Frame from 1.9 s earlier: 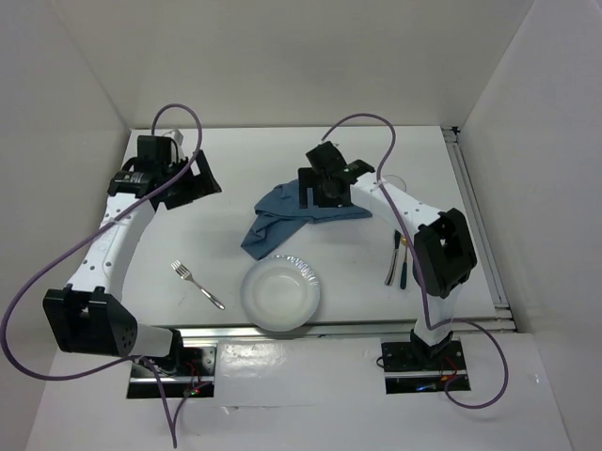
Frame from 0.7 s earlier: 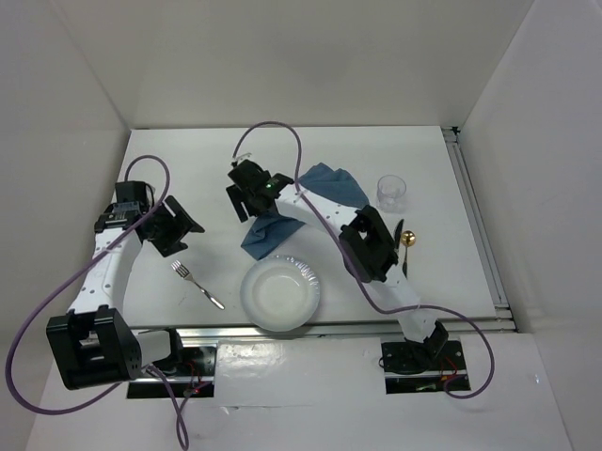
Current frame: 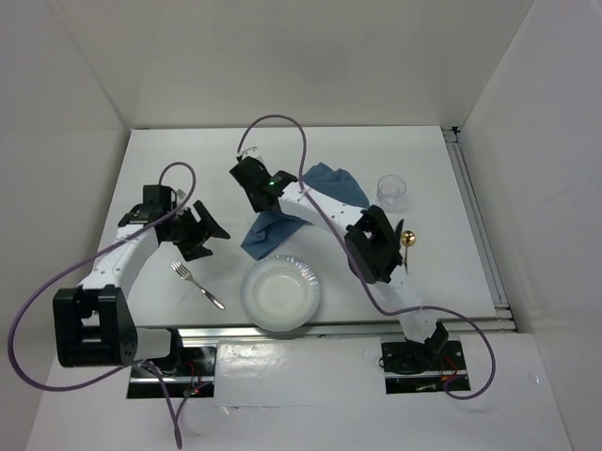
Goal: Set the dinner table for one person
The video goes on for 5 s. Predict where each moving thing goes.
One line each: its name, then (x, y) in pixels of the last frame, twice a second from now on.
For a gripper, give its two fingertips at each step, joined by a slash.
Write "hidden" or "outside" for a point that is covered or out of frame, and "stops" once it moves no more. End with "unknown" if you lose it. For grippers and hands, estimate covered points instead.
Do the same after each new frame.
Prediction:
blue cloth placemat: (303, 205) (296, 212) (302, 205) (293, 170) (264, 177) (265, 205) (265, 205) (266, 205) (261, 185) (252, 173) (259, 186)
robot's left gripper: (211, 252)/(228, 236) (230, 258)/(245, 238) (251, 236)/(251, 236) (222, 146)/(222, 146) (197, 202)/(213, 190) (179, 230)/(192, 220) (168, 253)/(183, 234) (186, 232)/(186, 232) (180, 203)/(180, 203) (157, 140)/(157, 140) (152, 129)/(152, 129)
robot's right gripper: (265, 201)/(265, 201) (301, 188)/(301, 188) (307, 196)/(307, 196) (321, 111)/(321, 111) (335, 178)/(342, 177) (335, 218)/(346, 218) (330, 248)/(351, 259) (329, 250)/(344, 262) (329, 218)/(329, 218) (348, 151)/(348, 151) (365, 142)/(365, 142)

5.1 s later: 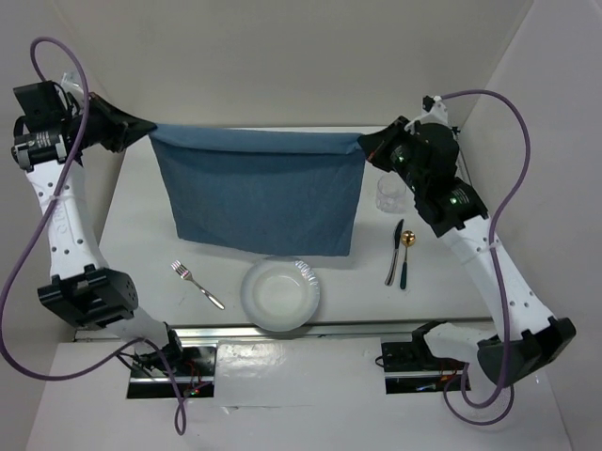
blue cloth placemat: (261, 188) (278, 163) (283, 185) (284, 205) (284, 205) (284, 207) (287, 210) stops
robot's left gripper: (153, 125)/(153, 125) (186, 103)/(186, 103) (191, 186)/(196, 179) (190, 196)/(190, 196) (228, 221)/(228, 221) (228, 222)/(228, 222) (229, 224)/(229, 224) (230, 229)/(230, 229) (212, 213)/(229, 207) (226, 284)/(252, 278) (240, 296)/(264, 292)
robot's right gripper: (363, 137)/(363, 137) (371, 98)/(371, 98) (365, 174)/(367, 175) (348, 181)/(356, 183) (330, 213)/(330, 213) (335, 227)/(335, 227) (337, 230)/(337, 230) (341, 230)/(341, 230) (317, 197)/(341, 201) (333, 224)/(360, 228) (333, 226)/(360, 229)

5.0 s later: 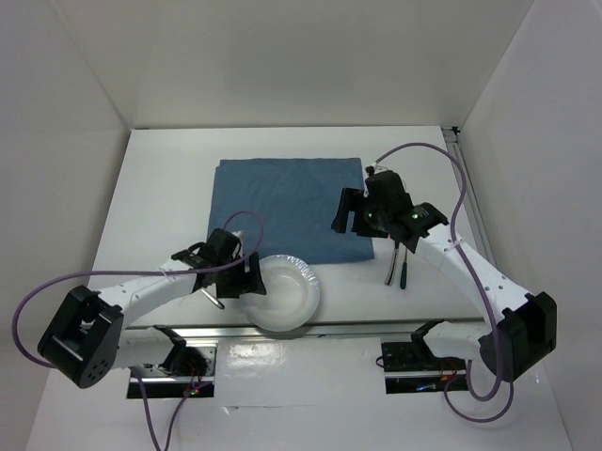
white plate: (280, 293) (287, 292) (287, 234) (289, 215) (293, 203) (292, 208) stops
clear drinking glass: (391, 193) (391, 193) hidden hidden hidden hidden hidden (391, 193) (391, 187) (362, 166) (341, 167)
robot's left gripper: (242, 296)/(265, 292) (255, 292)/(262, 291) (263, 213)/(263, 213) (263, 194)/(263, 194) (267, 191)/(267, 191) (265, 196)/(265, 196) (250, 205)/(265, 192) (222, 172)/(245, 165) (217, 213)/(241, 206) (199, 233)/(222, 223) (189, 254)/(213, 242)
robot's right gripper: (333, 226)/(360, 229) (333, 226)/(360, 229) (339, 210)/(368, 214) (343, 213)/(372, 217) (342, 216)/(371, 220) (342, 218)/(371, 223) (359, 217)/(389, 225) (396, 188)/(418, 203) (405, 194)/(405, 194) (372, 150)/(374, 150) (355, 166)/(356, 167)

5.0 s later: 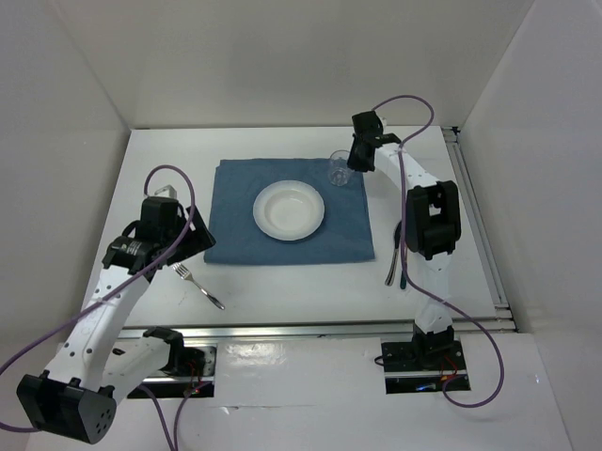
silver fork: (198, 285) (198, 285) (198, 285) (198, 281) (203, 231) (220, 219) (232, 218) stops
robot's left gripper: (189, 251)/(213, 239) (183, 266)/(207, 252) (191, 289)/(211, 273) (198, 292)/(209, 281) (186, 248)/(186, 248) (223, 219)/(223, 219) (233, 215)/(233, 215) (223, 213)/(243, 215) (207, 176)/(230, 173) (206, 183)/(229, 181) (207, 185)/(230, 183)
robot's right gripper: (355, 168)/(356, 168) (345, 163)/(366, 168) (351, 132)/(381, 141) (369, 149)/(400, 158) (385, 158)/(414, 170) (387, 184)/(416, 197) (383, 230)/(411, 243) (388, 234)/(411, 245) (392, 257)/(411, 267) (399, 266)/(406, 272) (400, 265)/(404, 268)

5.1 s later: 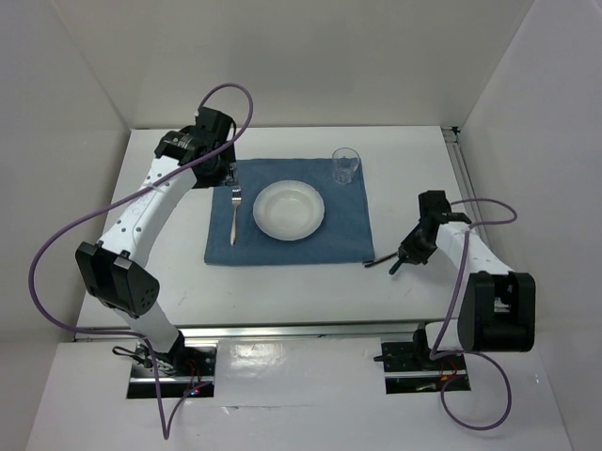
gold spoon with dark handle: (409, 250) (353, 199) (341, 217) (336, 215) stops
silver table knife: (397, 252) (397, 252) (397, 252) (397, 252) (397, 252) (397, 252) (398, 251) (403, 248) (404, 245) (387, 236) (361, 222)
robot's left gripper: (208, 185)/(230, 183) (205, 186)/(228, 184) (202, 192)/(224, 191) (201, 195)/(223, 194) (204, 197)/(227, 195) (207, 196)/(229, 194) (209, 196)/(231, 194) (209, 196)/(231, 194) (209, 196)/(231, 194) (207, 195)/(228, 193) (205, 195)/(226, 193)
robot's right gripper: (401, 257)/(405, 260) (348, 209)/(353, 211) (341, 227)/(345, 228) (329, 225)/(344, 226) (371, 217)/(392, 227) (379, 254)/(395, 267) (388, 253)/(394, 260) (400, 249)/(406, 254) (399, 248)/(402, 250) (400, 234)/(402, 235) (352, 214)/(354, 214)

